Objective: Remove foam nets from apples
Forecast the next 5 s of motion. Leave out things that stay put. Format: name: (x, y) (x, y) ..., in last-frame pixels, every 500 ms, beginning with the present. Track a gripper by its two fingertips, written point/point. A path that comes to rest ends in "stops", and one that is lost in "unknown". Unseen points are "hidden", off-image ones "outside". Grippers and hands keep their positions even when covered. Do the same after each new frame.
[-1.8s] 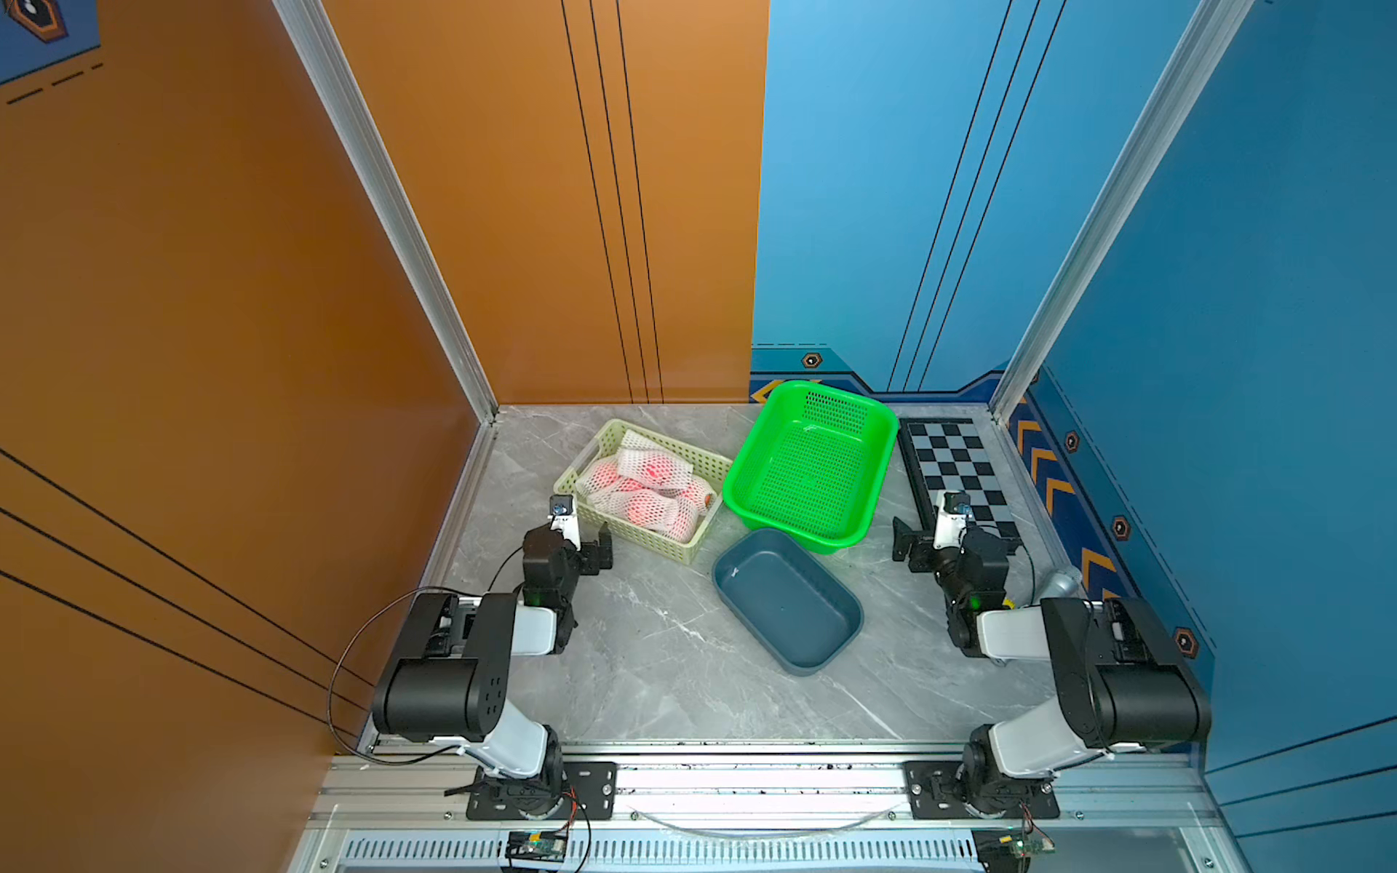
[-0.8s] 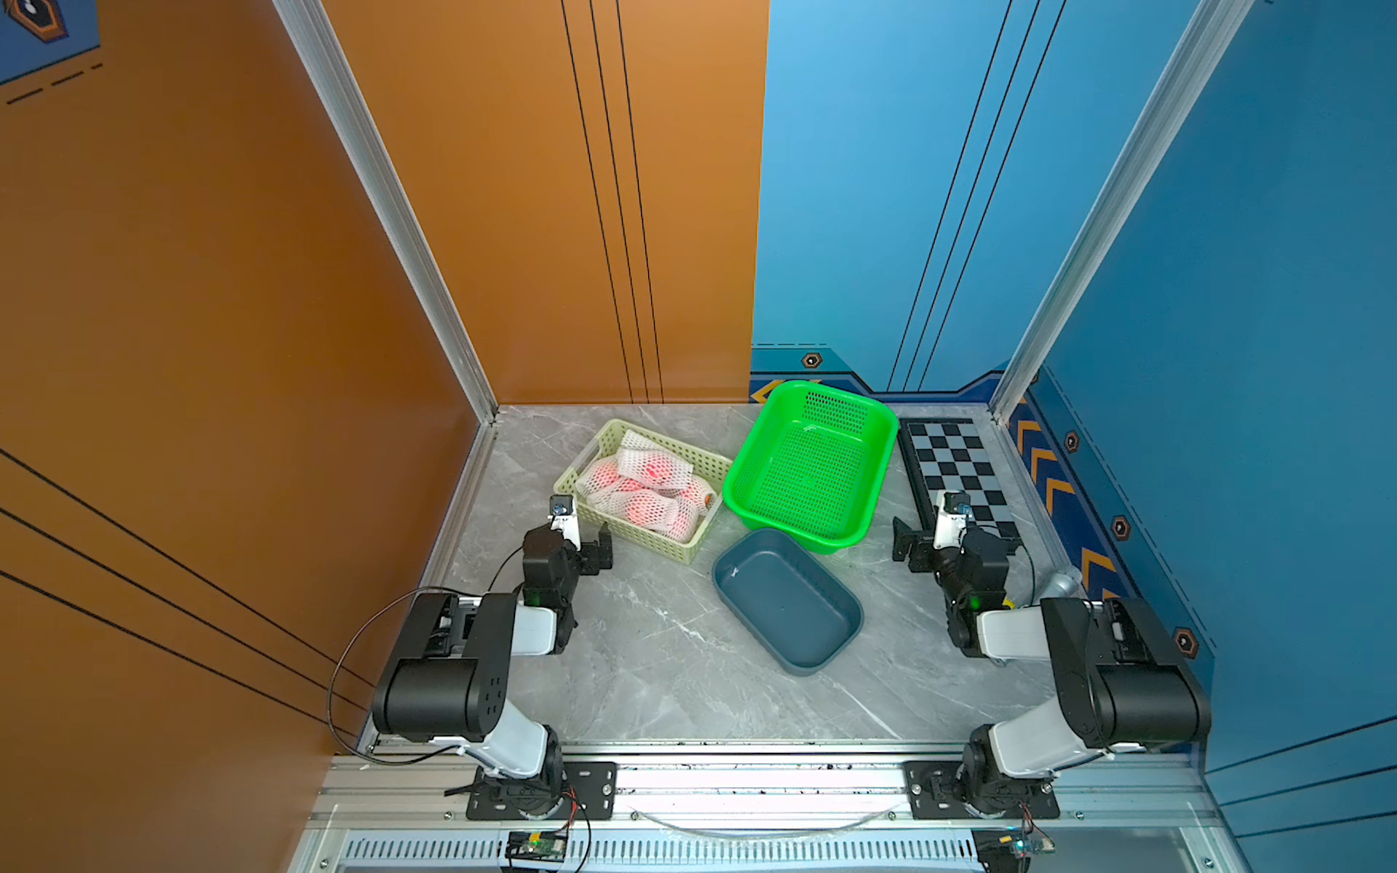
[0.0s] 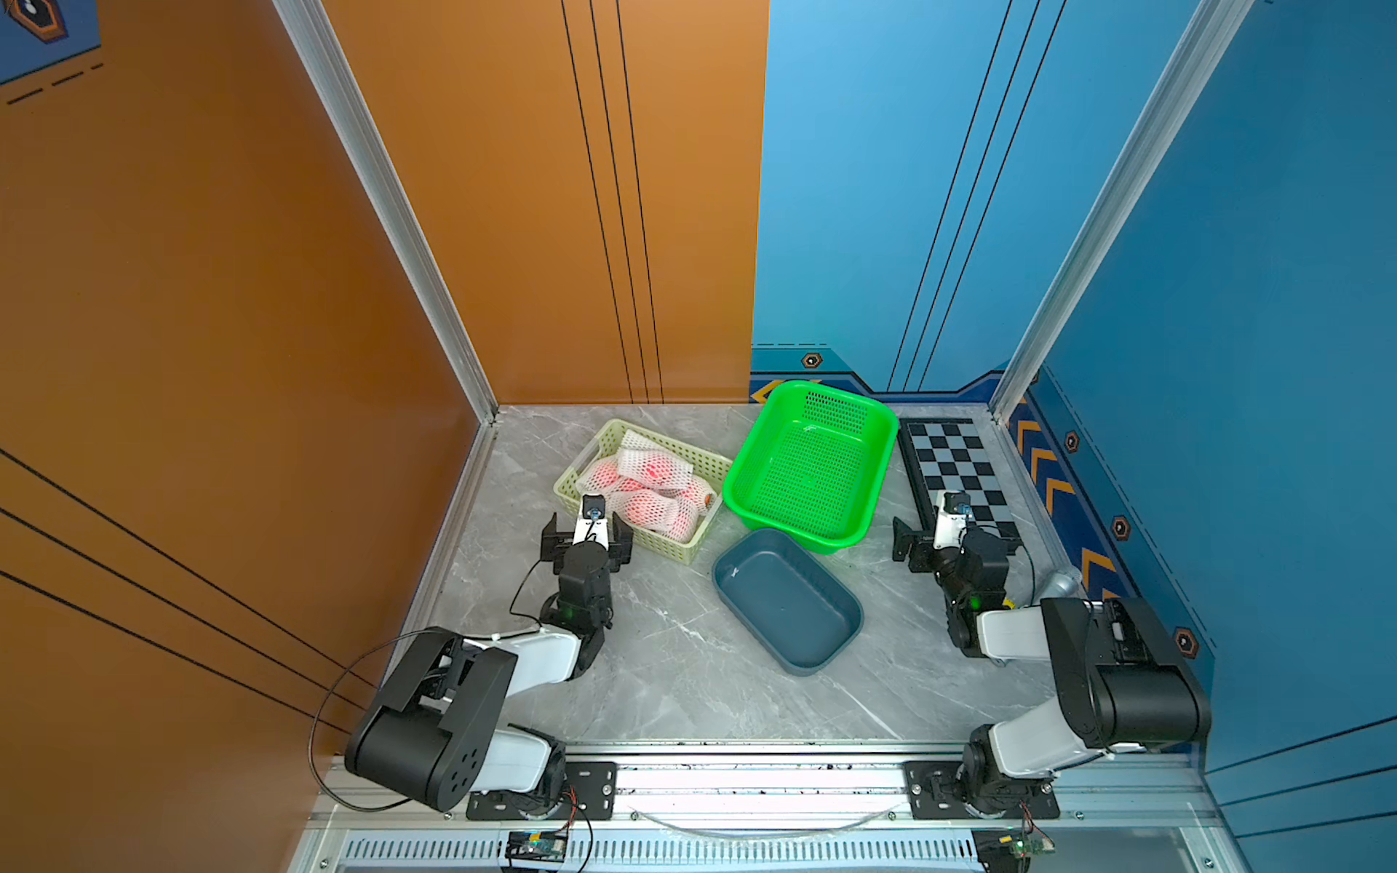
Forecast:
robot's left gripper: (559, 515)/(614, 516) (578, 481)/(638, 482) (580, 491)/(638, 490) (594, 491)/(648, 482) (601, 502)/(651, 490) (596, 491)/(644, 474) (612, 486)/(655, 470) (590, 500)/(639, 481) (539, 530)/(588, 503) stops
robot's right gripper: (896, 521)/(947, 520) (896, 521)/(948, 521) (917, 455)/(975, 462) (781, 512)/(827, 492) (736, 603)/(775, 581) (710, 570)/(747, 555) (706, 545)/(742, 526) (684, 524)/(719, 506) (648, 522)/(680, 506) (654, 508)/(666, 502) (662, 515)/(663, 514)

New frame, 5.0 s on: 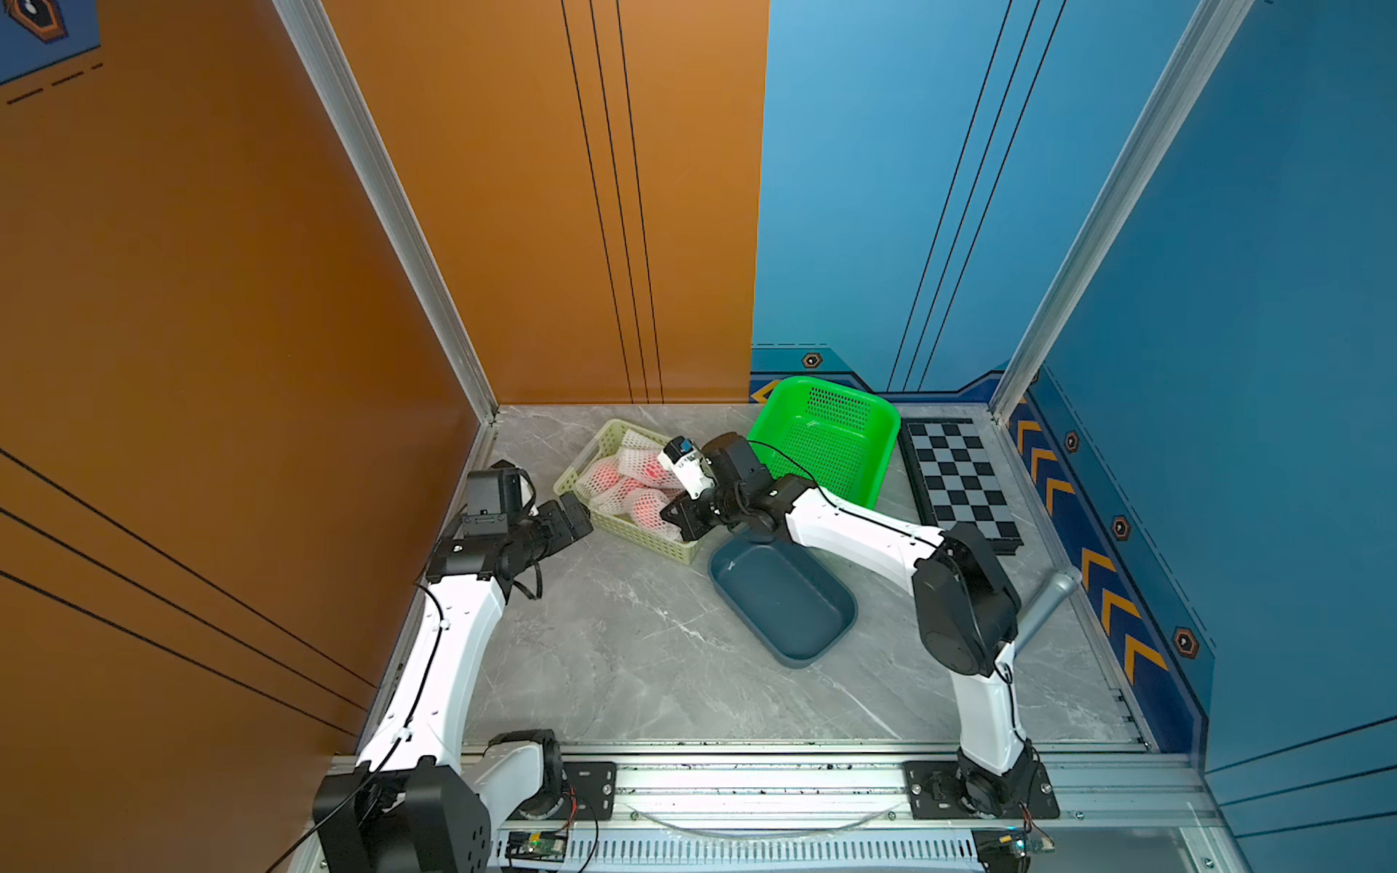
red apple: (646, 509) (646, 597) (649, 643) (655, 659) (660, 671) (665, 676) (674, 652) hidden (670, 650) stops
white foam net: (648, 509) (645, 597) (647, 643) (651, 659) (659, 671) (667, 676) (674, 654) (685, 661) (674, 653) stops
robot's left gripper: (539, 540)/(587, 512) (542, 546)/(590, 518) (545, 557)/(591, 527) (548, 559)/(592, 527) (551, 559)/(594, 527) (550, 552)/(593, 520) (548, 563)/(593, 532) stops
robot's right gripper: (662, 515)/(663, 514) (658, 595)/(659, 594) (673, 661)/(680, 651) (688, 680)/(714, 636) (681, 680)/(702, 627) (676, 681)/(696, 625) (671, 679)/(688, 620) (667, 678)/(685, 621) (682, 677)/(706, 626) (688, 676)/(702, 642) (691, 681)/(702, 654)

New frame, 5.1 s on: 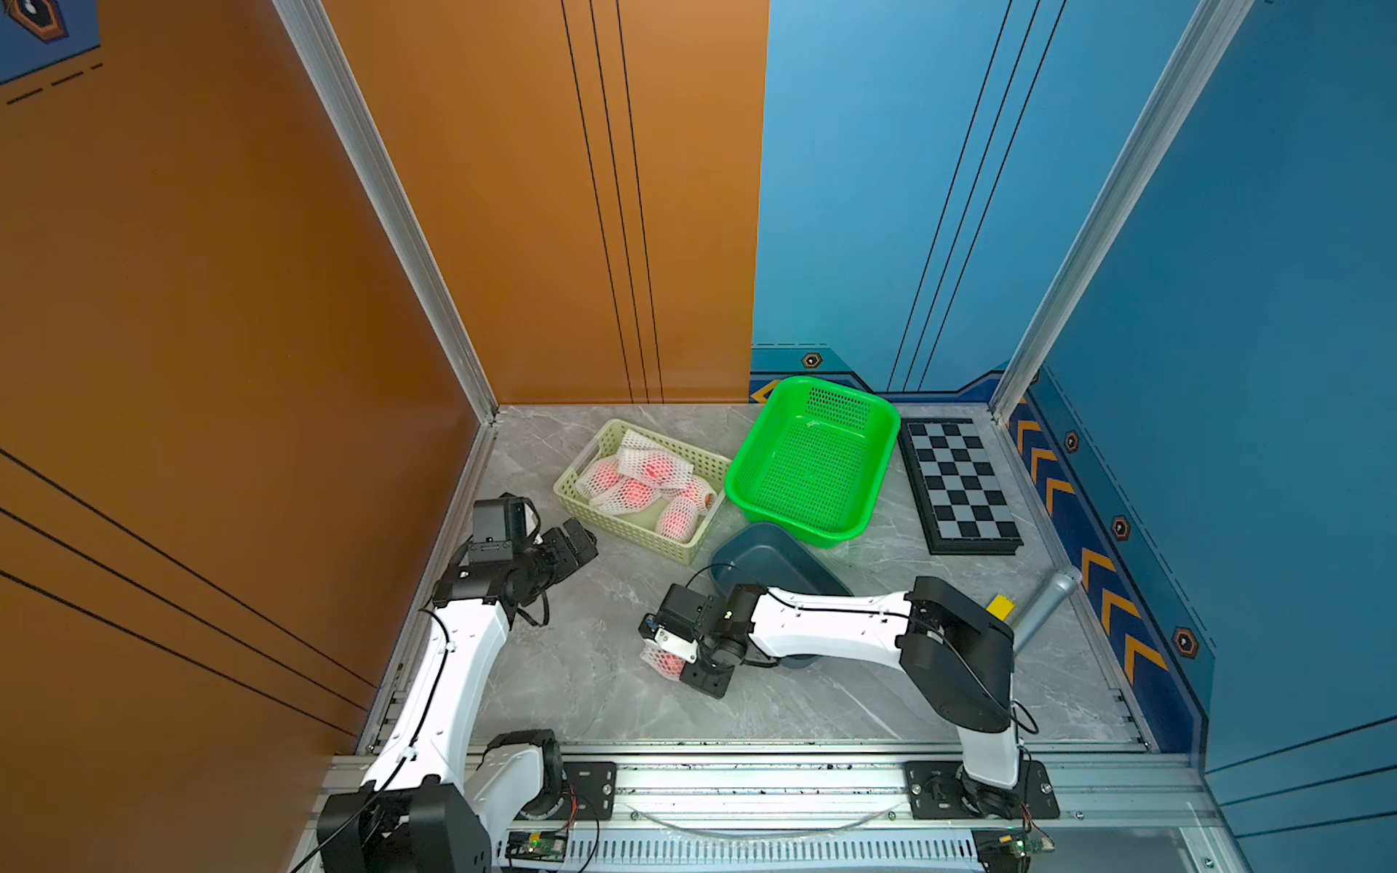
robot's left gripper: (549, 571)/(593, 539) (556, 585)/(599, 551) (556, 584)/(598, 550) (554, 584)/(596, 549) (553, 584)/(595, 549) (571, 597)/(603, 566) (616, 612)/(630, 599) (636, 623)/(647, 612) (644, 627)/(656, 616) stops
robot's right gripper: (696, 686)/(706, 660) (696, 669)/(697, 667) (689, 693)/(709, 648) (673, 665)/(695, 619) (674, 668)/(688, 637) (679, 663)/(686, 647) (686, 651)/(688, 649) stops

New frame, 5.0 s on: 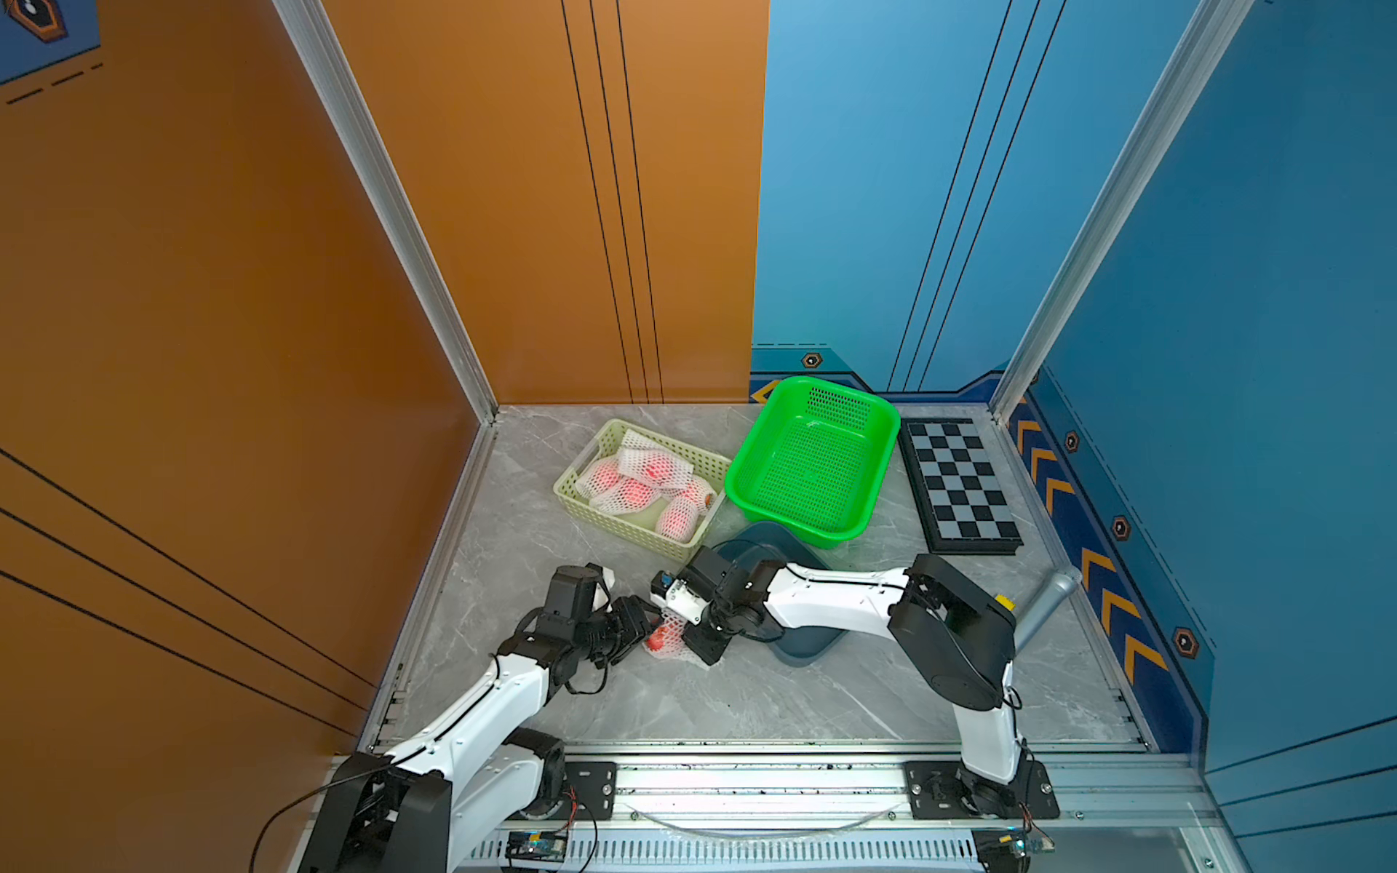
red apple: (659, 635) (657, 635) (654, 630) (653, 614) (657, 562) (708, 526) (757, 530) (769, 530) (762, 543) stops
white foam net: (677, 642) (677, 632) (676, 625) (675, 622) (681, 585) (728, 550) (772, 549) (783, 543) (777, 556) (777, 556) (778, 567)
robot's left gripper: (647, 634)/(666, 617) (648, 640)/(672, 621) (649, 642)/(670, 625) (642, 618)/(664, 601) (648, 567)/(669, 552) (707, 525)/(726, 514) (759, 534)/(779, 524) (760, 539)/(779, 529) (754, 549)/(773, 540) stops
robot's right gripper: (690, 642)/(691, 641) (688, 635)/(689, 634) (684, 631)/(685, 630) (677, 621)/(678, 619) (690, 593)/(691, 591) (740, 560)/(742, 558) (777, 593)/(810, 569) (787, 571)/(826, 548) (776, 573)/(810, 551) (755, 571)/(791, 540) (745, 564)/(783, 525)

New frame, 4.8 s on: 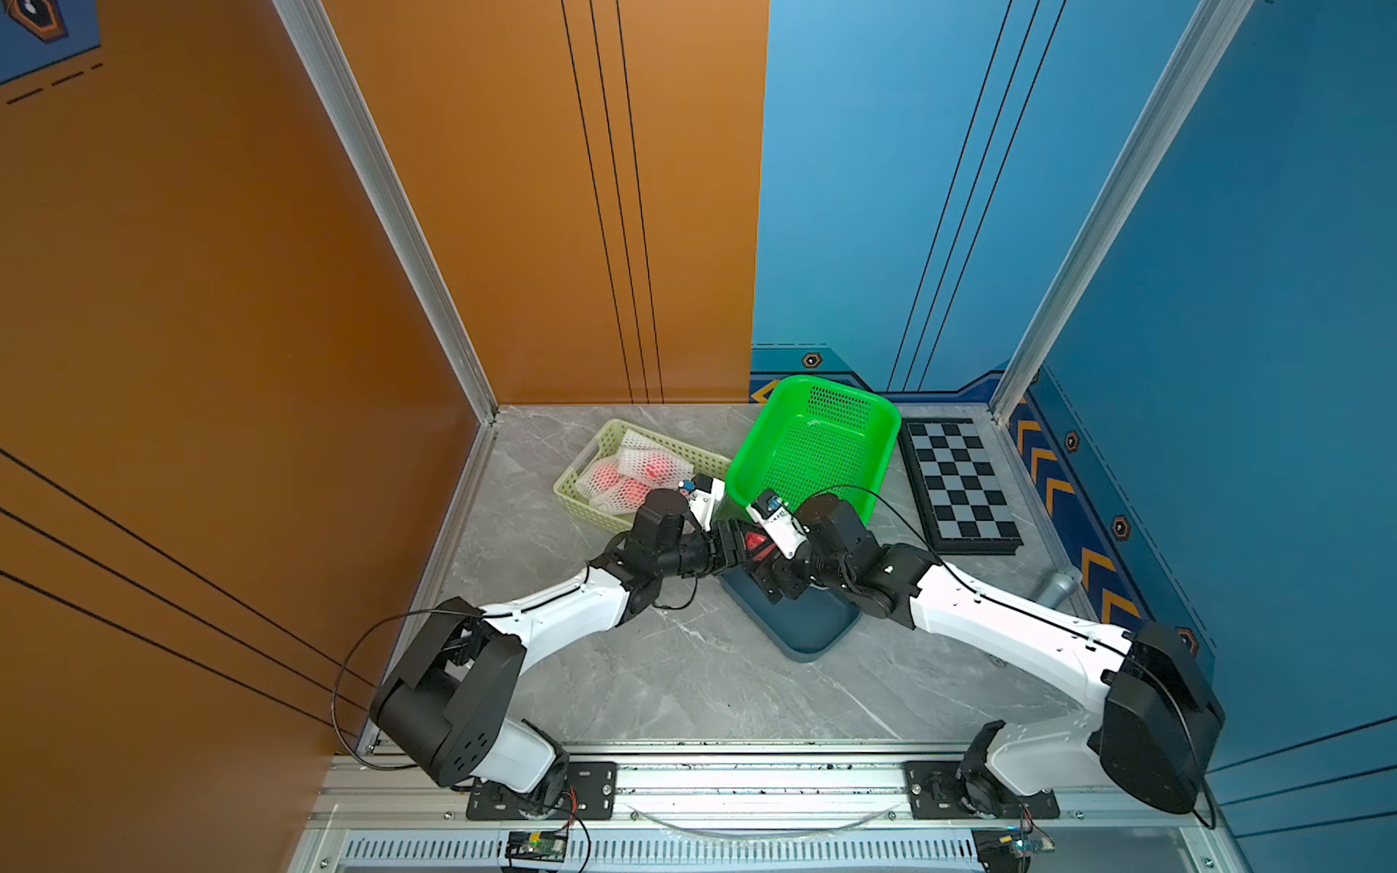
red apple: (757, 541) (754, 540) (752, 535) (772, 508) (788, 467) (778, 486) stops
white foam net: (777, 561) (780, 580) (780, 592) stops
red apple: (657, 469) (657, 469) (657, 469) hidden (657, 469) (657, 469) (657, 469) (655, 470) (652, 471) (644, 474) (645, 555)
white foam net: (653, 467) (653, 467) (653, 467) (653, 467) (653, 467) (653, 467) (653, 467) (654, 469) (655, 471) (649, 476) (653, 558)
robot's left gripper: (756, 547)/(774, 539) (755, 547)/(773, 538) (755, 545)/(772, 535) (731, 532)/(757, 515) (676, 525)/(715, 514) (629, 530)/(677, 517) (619, 491)/(668, 474) (618, 473)/(656, 458) (634, 455)/(645, 450) (628, 441)/(629, 440) (626, 545)/(627, 544)
robot's right gripper: (745, 569)/(782, 531) (746, 561)/(779, 524) (749, 555)/(773, 529) (760, 530)/(786, 510) (775, 477)/(802, 469) (761, 490)/(790, 482) (756, 486)/(797, 473) (760, 492)/(806, 472) (766, 529)/(812, 503) (758, 529)/(802, 501) (736, 538)/(772, 507)

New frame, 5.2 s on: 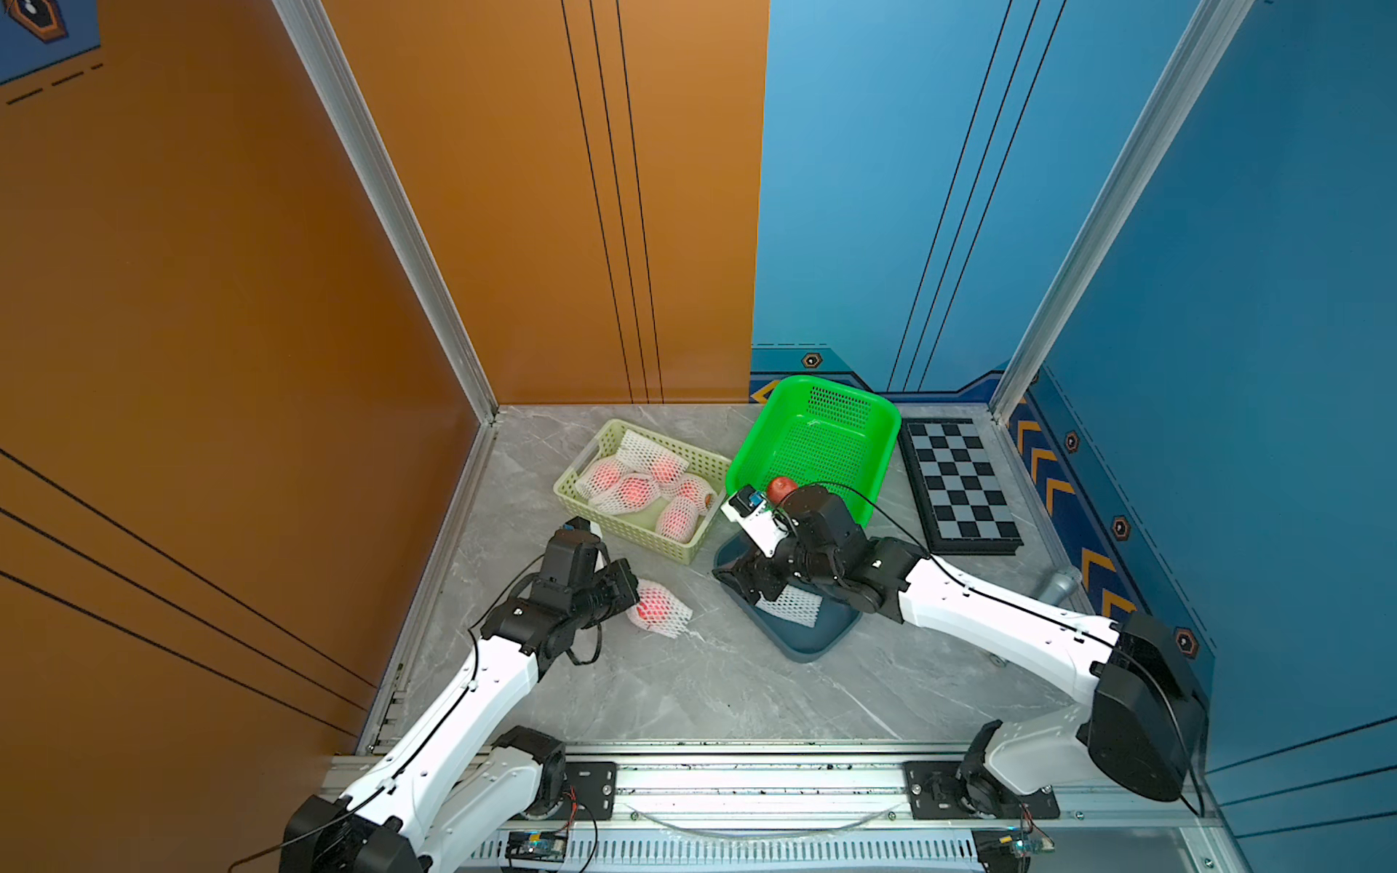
robot's left gripper: (635, 582)/(637, 581) (632, 615)/(633, 614) (622, 627)/(623, 627) (620, 628)/(622, 627) (618, 627)/(620, 626) stops
robot's right gripper: (715, 573)/(742, 540) (710, 634)/(720, 617) (698, 633)/(701, 627) (673, 615)/(675, 611) (664, 615)/(666, 612) (656, 617)/(660, 611) (649, 630)/(659, 613) (646, 637)/(659, 615) (644, 640)/(659, 617) (654, 625)/(666, 609) (671, 629)/(685, 607)

